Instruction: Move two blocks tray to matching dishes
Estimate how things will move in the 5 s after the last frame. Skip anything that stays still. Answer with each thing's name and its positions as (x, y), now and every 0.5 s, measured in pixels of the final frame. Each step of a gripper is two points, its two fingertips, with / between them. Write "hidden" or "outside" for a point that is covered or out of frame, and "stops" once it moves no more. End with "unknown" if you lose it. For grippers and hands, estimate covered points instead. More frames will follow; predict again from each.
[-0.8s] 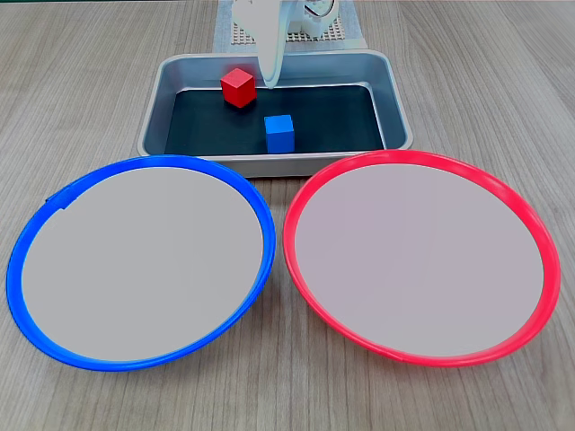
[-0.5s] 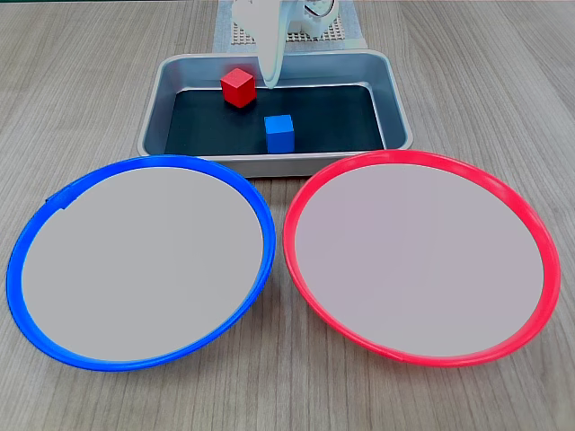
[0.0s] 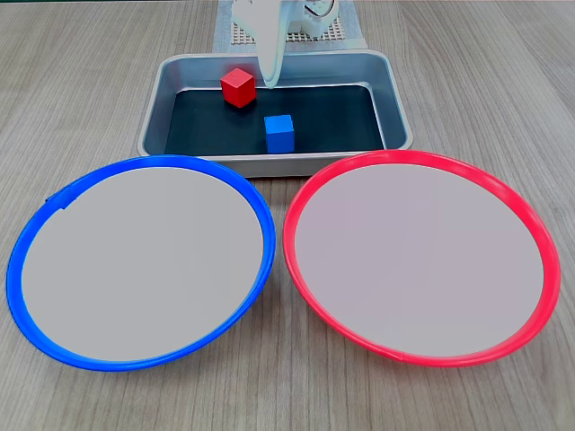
blue cube: (279, 134) (279, 134) (278, 131) (278, 129) (265, 109) (183, 232) (162, 284) stops
red cube: (238, 88) (238, 88) (238, 88) (238, 88) (238, 88) (238, 88) (238, 88) (238, 88) (238, 88) (234, 94) (358, 215)
white robot gripper: (270, 87)/(272, 87) (270, 87)/(272, 87) (265, 101)/(281, 101) (261, 115)/(289, 115) (242, 107)/(286, 109) (155, 210)/(221, 203) (180, 63)/(207, 56) (204, 53)/(230, 42) (222, 97)/(258, 78) (220, 110)/(250, 98) (307, 197)/(376, 190)

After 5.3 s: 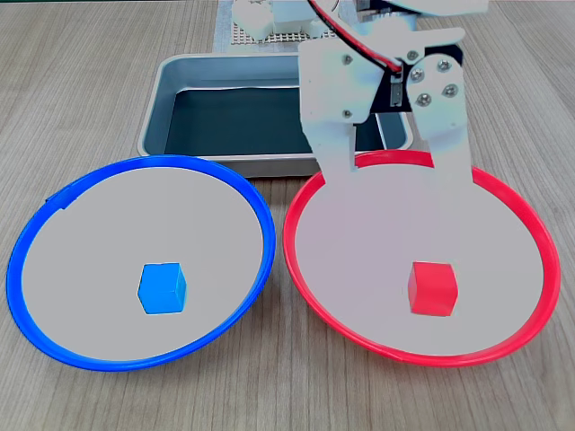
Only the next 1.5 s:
white robot gripper: (359, 249)/(452, 246) (283, 52)/(287, 51) (281, 85)/(285, 84) (280, 87)/(283, 87)

